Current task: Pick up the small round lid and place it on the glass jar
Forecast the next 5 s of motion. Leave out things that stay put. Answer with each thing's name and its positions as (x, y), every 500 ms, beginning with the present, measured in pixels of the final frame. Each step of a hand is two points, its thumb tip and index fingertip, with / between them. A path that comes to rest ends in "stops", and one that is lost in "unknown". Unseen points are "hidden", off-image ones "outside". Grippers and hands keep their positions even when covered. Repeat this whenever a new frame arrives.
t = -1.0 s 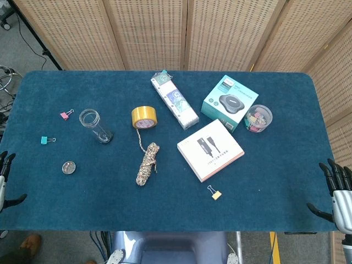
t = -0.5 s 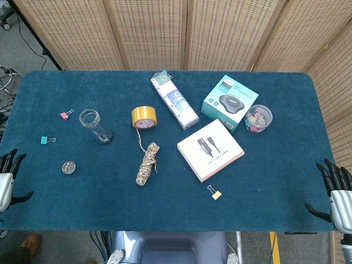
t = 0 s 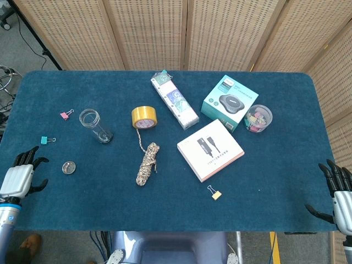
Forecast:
small round metal lid: (69, 168) (69, 168) (69, 168) (69, 168) (68, 168) (67, 167) (65, 161) (73, 139) (83, 121) (85, 116) (86, 116)
left robot hand: (47, 180)/(48, 161) (58, 173)/(60, 162) (63, 171)/(66, 163) (64, 170)/(66, 165) (64, 170)/(65, 166) (64, 168)/(65, 164) (62, 162)/(64, 158) (69, 139)/(71, 135) (80, 120)/(82, 116) (82, 115)/(84, 111) (84, 115)/(86, 111)
right robot hand: (306, 205)/(319, 164) (307, 203)/(322, 162) (308, 203)/(323, 162) (309, 203)/(324, 162) (307, 203)/(323, 162) (308, 203)/(323, 162) (308, 203)/(323, 162) (309, 202)/(324, 161) (310, 201)/(326, 160) stops

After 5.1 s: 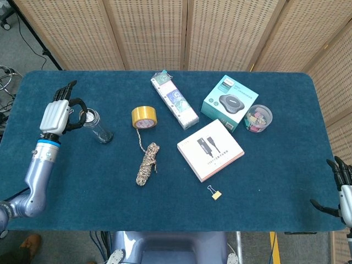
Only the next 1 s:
left robot hand: (85, 115)/(86, 111) (85, 115)/(87, 112) (84, 116)/(81, 92)

